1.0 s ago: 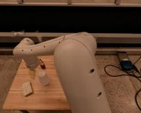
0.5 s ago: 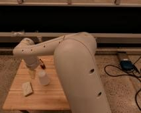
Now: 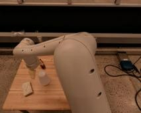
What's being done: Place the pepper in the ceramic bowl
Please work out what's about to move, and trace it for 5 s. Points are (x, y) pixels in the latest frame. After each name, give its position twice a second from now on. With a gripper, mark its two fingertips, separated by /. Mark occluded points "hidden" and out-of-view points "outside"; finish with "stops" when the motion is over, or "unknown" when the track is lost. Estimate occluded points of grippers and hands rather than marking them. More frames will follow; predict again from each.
dark red pepper: (42, 64) (42, 64) (42, 64) (42, 64) hidden hidden hidden hidden (48, 60) (58, 63) (67, 65)
robot's right gripper: (33, 79)/(41, 66) (33, 79)/(41, 66) (33, 79)/(41, 66) (34, 75)/(42, 63) (36, 71)/(44, 61) (36, 71)/(45, 62) (40, 69)/(46, 64) (42, 65)/(43, 64) (47, 63)/(48, 62) (55, 65)/(57, 64) (62, 69)/(70, 64)

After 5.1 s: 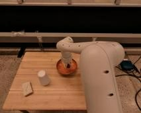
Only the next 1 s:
dark red pepper: (68, 65) (67, 67) (66, 69)
robot's right gripper: (62, 70)/(72, 64) (62, 69)/(73, 63) (61, 68)/(72, 61)

